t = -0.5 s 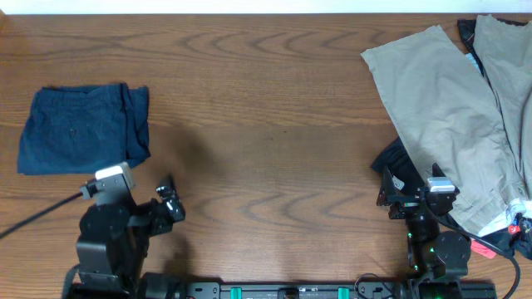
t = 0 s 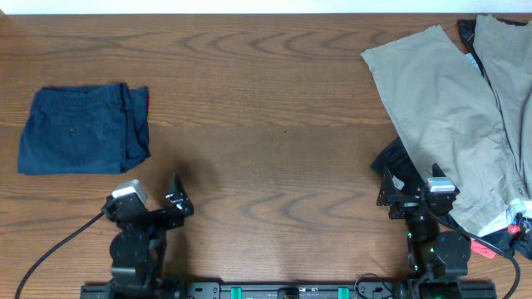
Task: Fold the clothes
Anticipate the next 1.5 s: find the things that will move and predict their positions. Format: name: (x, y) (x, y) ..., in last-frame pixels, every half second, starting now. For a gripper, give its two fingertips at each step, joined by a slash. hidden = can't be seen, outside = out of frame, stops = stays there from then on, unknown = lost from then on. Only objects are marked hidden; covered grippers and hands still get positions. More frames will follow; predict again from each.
robot's left gripper: (139, 179)/(180, 171) (144, 159)/(191, 162) (149, 162)/(194, 166) (149, 162)/(194, 166)

